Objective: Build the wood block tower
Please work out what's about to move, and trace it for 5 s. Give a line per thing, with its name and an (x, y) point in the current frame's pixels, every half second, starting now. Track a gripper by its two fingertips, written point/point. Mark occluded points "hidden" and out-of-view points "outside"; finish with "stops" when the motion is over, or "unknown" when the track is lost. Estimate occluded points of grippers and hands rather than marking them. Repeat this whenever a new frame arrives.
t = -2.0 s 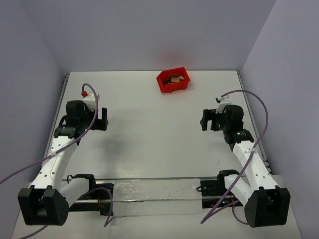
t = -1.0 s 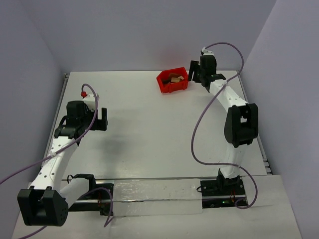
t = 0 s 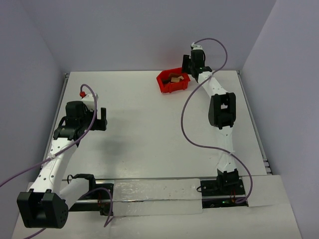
red plastic bin: (173, 80) (173, 80) (173, 80) (173, 80) (175, 83) (180, 90) (166, 106) (161, 110) (162, 113) (159, 122) (158, 121)
light wooden rectangular block: (175, 80) (175, 80) (175, 80) (175, 80) (176, 82) (181, 89) (168, 103) (162, 106) hidden hidden hidden
light wooden cube: (181, 78) (181, 78) (181, 78) (181, 78) (182, 80) (186, 85) (171, 97) hidden hidden hidden hidden
dark arch block: (166, 81) (166, 81) (166, 81) (166, 81) (168, 85) (173, 93) (159, 108) (157, 109) hidden hidden hidden
brown rectangular block: (174, 75) (174, 75) (174, 75) (174, 75) (175, 78) (179, 85) (164, 99) (157, 102) hidden hidden hidden
robot's right gripper: (183, 69)/(191, 70) (182, 72)/(190, 71) (183, 71)/(191, 69) (184, 76)/(190, 74) (186, 77)/(187, 77) (189, 82)/(190, 82) (175, 93)/(177, 92) (169, 94)/(170, 93) (167, 102)/(167, 101) (159, 114)/(160, 112) (158, 118)/(158, 117)

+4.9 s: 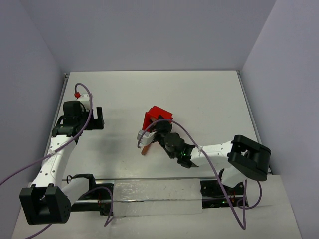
red plastic bin: (158, 120) (158, 122) (163, 125) (159, 121) (163, 102) (167, 110) (183, 106) (201, 95) (210, 88) (207, 82) (203, 79)
long reddish-brown plank: (147, 148) hidden (134, 153) (134, 156) stops
light wooden cube: hidden (147, 147) (142, 151) stops
robot's right gripper: (158, 116)/(159, 115) (158, 121)/(158, 120) (156, 130)/(156, 129) (153, 125)/(153, 124) (161, 105)/(162, 104) (164, 102)/(165, 100) (187, 96)/(188, 95) (210, 85)/(212, 84) (219, 82)/(220, 82) (225, 76)/(226, 77) (215, 77)/(216, 77)

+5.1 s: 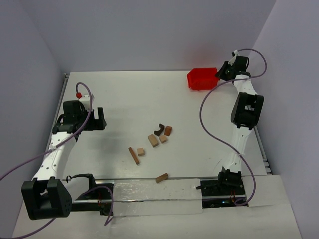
robot's left gripper: (90, 123)/(106, 123) (90, 124)/(106, 124) (91, 123)/(107, 124) (88, 120)/(104, 119) (81, 117)/(96, 113) stops
robot's right gripper: (215, 76)/(216, 76) (211, 73)/(218, 76) (210, 67)/(219, 69) (169, 80)/(183, 73) (142, 137)/(152, 128) (130, 155)/(137, 149) (128, 158)/(133, 153) (127, 157)/(132, 153) (128, 153)/(135, 148) (131, 157)/(138, 152) (134, 156)/(136, 154)

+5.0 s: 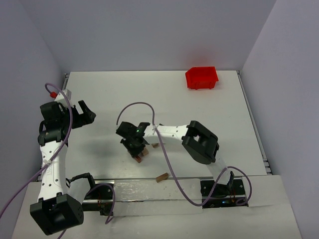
long reddish-brown plank: (136, 156) (155, 109) (154, 122) (151, 140) (150, 144) (148, 132) stops
light wooden rectangular block: (153, 140) (153, 140) (153, 141) (149, 150) (149, 161) stops
light wooden cube: (145, 151) (145, 151) (145, 151) (143, 153) (140, 156) stops
dark arch block: (159, 130) (159, 130) (158, 133) (157, 148) (157, 161) stops
robot's left gripper: (79, 118)/(95, 114) (80, 118)/(95, 114) (79, 118)/(95, 114) (79, 118)/(95, 114) (79, 117)/(95, 113) (79, 117)/(95, 113) (79, 117)/(95, 113) (79, 117)/(94, 113) (79, 117)/(94, 113) (97, 119)/(110, 125) (132, 136)/(137, 150)
robot's right gripper: (134, 156)/(136, 154) (153, 110)/(154, 108) (155, 123)/(156, 121) (149, 146)/(150, 143) (149, 146)/(150, 145) (144, 135)/(146, 135) (145, 130)/(148, 131) (141, 125)/(150, 129) (144, 124)/(156, 128) (154, 113)/(167, 109) (182, 114)/(196, 111)

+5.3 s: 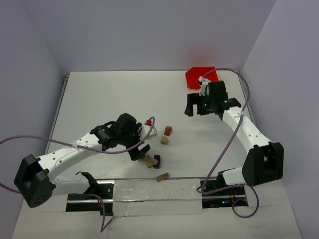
robot's left gripper: (140, 142)/(145, 157) (145, 151)/(151, 166) (146, 155)/(152, 170) (146, 155)/(151, 167) (145, 147)/(147, 158) (141, 123)/(141, 134) (145, 117)/(145, 127) (147, 120)/(147, 129) (147, 120)/(147, 129) stops

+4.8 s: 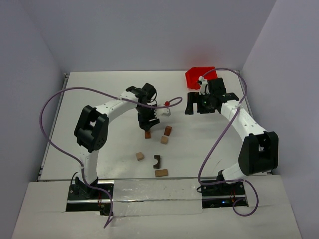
robot's left gripper: (147, 122)/(148, 131) (146, 124)/(147, 133) (146, 124)/(146, 133) (147, 124)/(147, 133) (146, 124)/(147, 133) (147, 124)/(147, 134) (147, 125)/(147, 134) (147, 125)/(147, 134) (147, 122)/(147, 136) (142, 90)/(149, 108) (106, 103)/(121, 111)
robot's right gripper: (186, 113)/(200, 112) (186, 113)/(200, 112) (186, 113)/(200, 112) (186, 113)/(200, 112) (186, 113)/(200, 112) (186, 113)/(200, 112) (186, 113)/(200, 112) (186, 113)/(200, 112) (186, 113)/(200, 112) (185, 112)/(199, 112) (170, 123)/(183, 115)

